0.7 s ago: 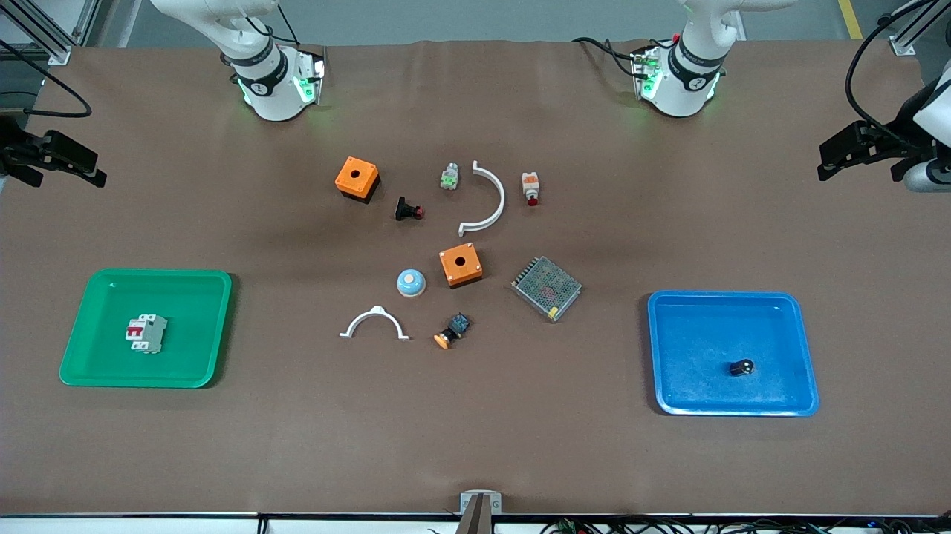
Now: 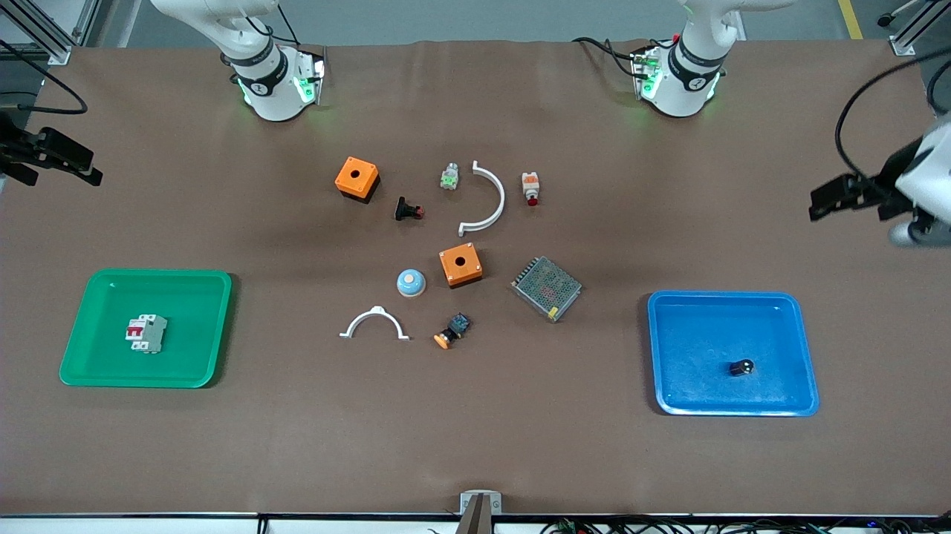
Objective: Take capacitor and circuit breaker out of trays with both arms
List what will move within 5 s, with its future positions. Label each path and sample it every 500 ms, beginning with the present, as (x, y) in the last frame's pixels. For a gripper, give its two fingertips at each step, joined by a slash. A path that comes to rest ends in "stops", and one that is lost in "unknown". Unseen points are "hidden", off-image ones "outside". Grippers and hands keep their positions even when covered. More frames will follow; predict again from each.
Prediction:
white and red circuit breaker: (146, 334) (146, 334) (146, 334) (146, 334) (146, 334) (146, 334) (140, 332) (178, 313) (248, 282) (319, 256) (351, 245)
small black cylindrical capacitor: (740, 368) (740, 368) (740, 368) (740, 368) (740, 368) (740, 368) (745, 367) (730, 346) (698, 311) (607, 271) (520, 242)
robot's left gripper: (811, 219)/(874, 218) (778, 298)/(833, 298) (741, 347)/(787, 347) (732, 363)/(771, 360) (728, 368)/(761, 365) (732, 369)/(754, 368) (740, 372)/(755, 371) (751, 354)/(767, 353) (697, 318)/(713, 316) (609, 273)/(624, 268) (532, 249)/(546, 242)
robot's right gripper: (38, 181)/(98, 181) (65, 230)/(118, 233) (59, 313)/(106, 316) (95, 332)/(136, 334) (108, 336)/(148, 336) (124, 337)/(157, 335) (133, 338)/(149, 338) (123, 316)/(141, 315) (235, 284)/(253, 284) (312, 256)/(328, 258) (345, 243)/(360, 245)

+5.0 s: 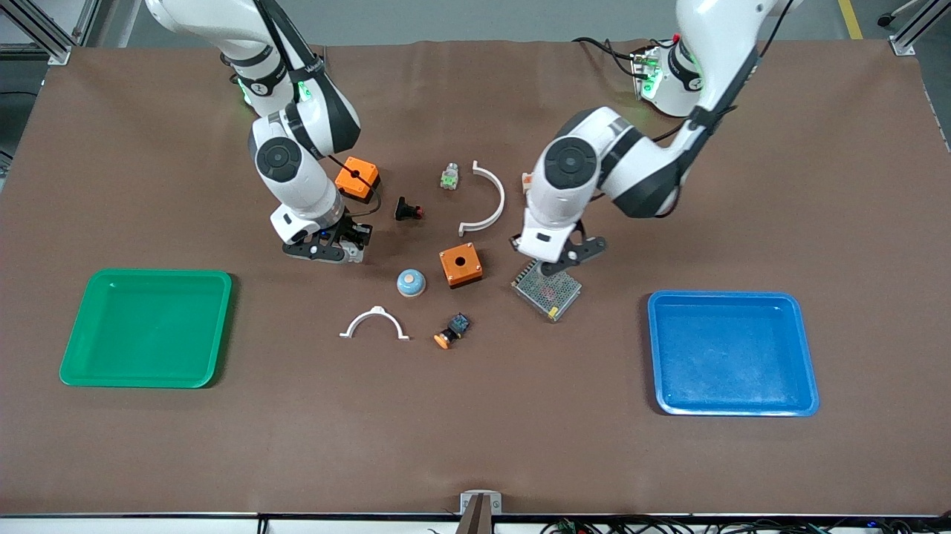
robot's left gripper: (533, 249)/(547, 242) (504, 241)/(516, 235) (503, 243)/(514, 236) (499, 245)/(517, 233) (526, 290)/(558, 266) (633, 334)/(676, 319) (705, 332)/(760, 333) (774, 294)/(837, 297) (809, 223)/(878, 225) (834, 185)/(902, 186) (818, 187)/(882, 186)
robot's right gripper: (345, 244)/(360, 246) (348, 243)/(363, 245) (341, 244)/(372, 247) (304, 242)/(346, 240) (214, 235)/(263, 231) (103, 234)/(158, 233) (77, 234)/(133, 233) (69, 234)/(125, 234) (49, 235)/(108, 235) (25, 206)/(85, 207) outside/(58, 182)

